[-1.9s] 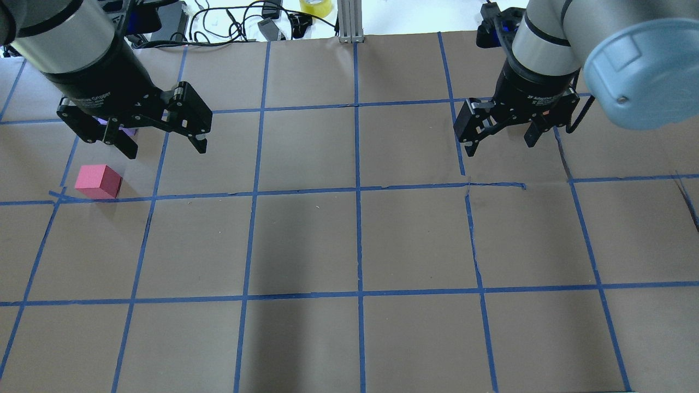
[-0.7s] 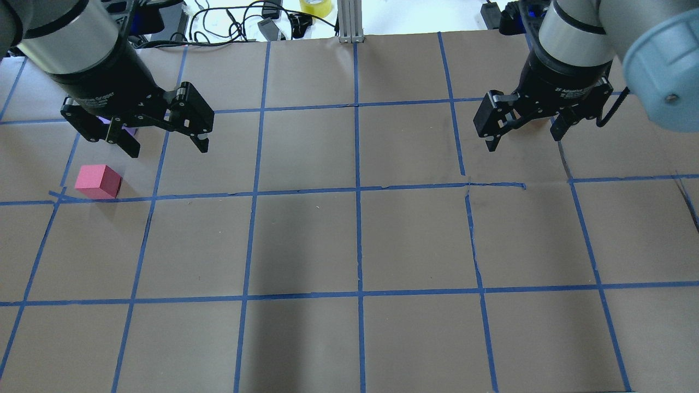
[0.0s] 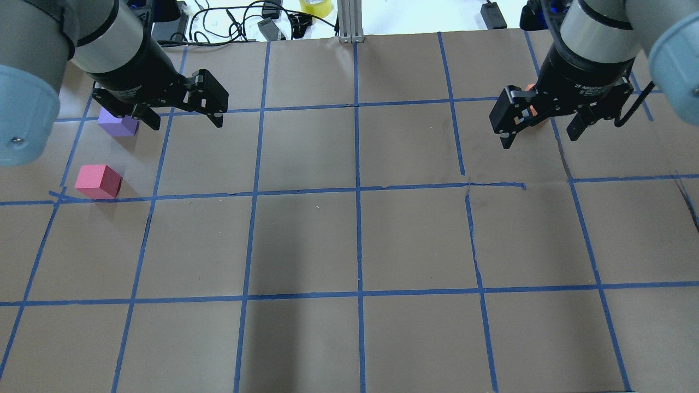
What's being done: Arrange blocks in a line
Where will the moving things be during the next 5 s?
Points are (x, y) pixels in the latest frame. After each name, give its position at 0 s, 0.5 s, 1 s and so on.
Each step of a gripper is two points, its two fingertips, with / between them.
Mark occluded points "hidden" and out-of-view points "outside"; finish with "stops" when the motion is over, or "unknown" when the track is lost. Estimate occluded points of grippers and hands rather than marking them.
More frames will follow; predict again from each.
orange block: (540, 102) (540, 102) (540, 102) (540, 102) (540, 102) (540, 102) (540, 102) (540, 102) (540, 102) (532, 90) (491, 87)
robot's right gripper: (506, 142)/(568, 135) (506, 143)/(567, 136) (509, 136)/(568, 129) (536, 113)/(589, 107) (541, 97)/(585, 90) (531, 103)/(571, 99) (530, 102)/(568, 99) (529, 101)/(566, 98) (528, 106)/(560, 104) (531, 95)/(556, 93) (481, 87)/(508, 84)

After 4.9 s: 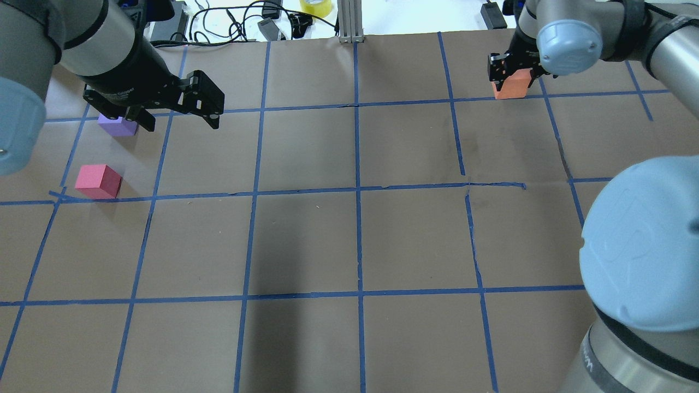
orange block: (510, 82) (445, 100) (387, 119) (352, 136) (339, 143) stops
robot's left gripper: (156, 126)/(215, 123) (156, 126)/(214, 123) (155, 126)/(214, 123) (154, 126)/(213, 123) (153, 127)/(212, 124) (154, 129)/(213, 126) (153, 129)/(212, 126) (153, 129)/(212, 126) (154, 130)/(213, 126) (164, 131)/(220, 128) (211, 129)/(259, 124)
robot's right gripper: (502, 86)/(528, 83) (426, 100)/(451, 97) (378, 126)/(401, 123) (341, 140)/(364, 139) (329, 148)/(351, 147) (320, 141)/(357, 139) (345, 110)/(387, 109) (398, 92)/(449, 89) (460, 100)/(517, 92) (480, 123)/(539, 115) (484, 136)/(544, 129)

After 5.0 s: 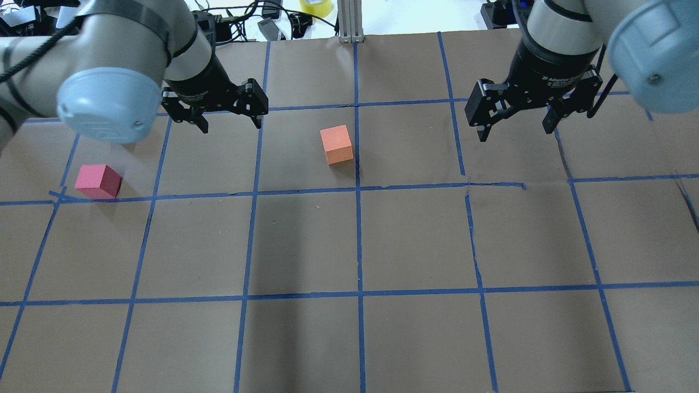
orange block: (336, 145) (336, 145) (336, 145) (336, 145) (336, 145) (335, 147) (322, 142) (295, 128) (217, 131) (138, 140) (110, 141)
robot's left gripper: (210, 129)/(258, 124) (275, 120)/(318, 114) (308, 130)/(346, 125) (313, 144)/(348, 137) (316, 135)/(351, 128) (317, 140)/(352, 134) (319, 154)/(341, 151) (286, 129)/(309, 125) (210, 132)/(234, 126) (128, 144)/(152, 137) (85, 145)/(109, 142)

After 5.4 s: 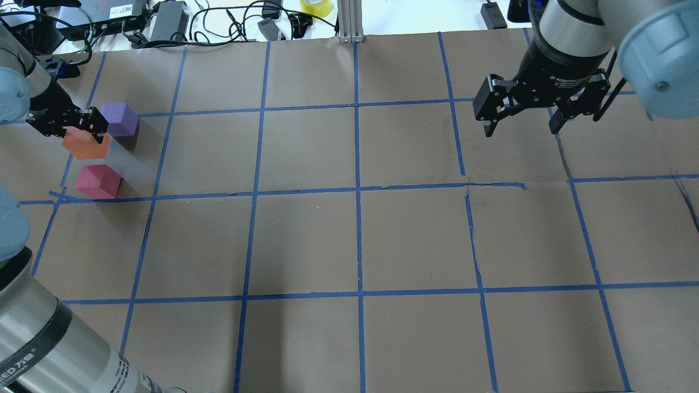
orange block: (86, 142) (92, 141) (97, 139) (101, 142) (105, 146) stops
robot's left gripper: (79, 142)/(101, 141) (83, 139)/(104, 141) (91, 137)/(111, 139) (94, 140)/(115, 141) (97, 145)/(118, 145) (99, 147)/(120, 146) (101, 149)/(122, 148) (91, 145)/(124, 145) (69, 138)/(106, 137) (13, 136)/(60, 134) outside/(41, 130)

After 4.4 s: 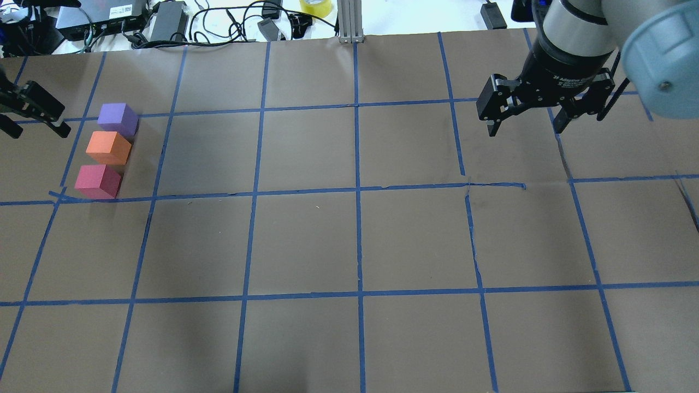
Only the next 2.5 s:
robot's left gripper: (21, 135)/(66, 134) outside/(35, 133) (73, 116)/(138, 109) (139, 112)/(204, 111) (149, 99)/(212, 97) (151, 104)/(214, 103)

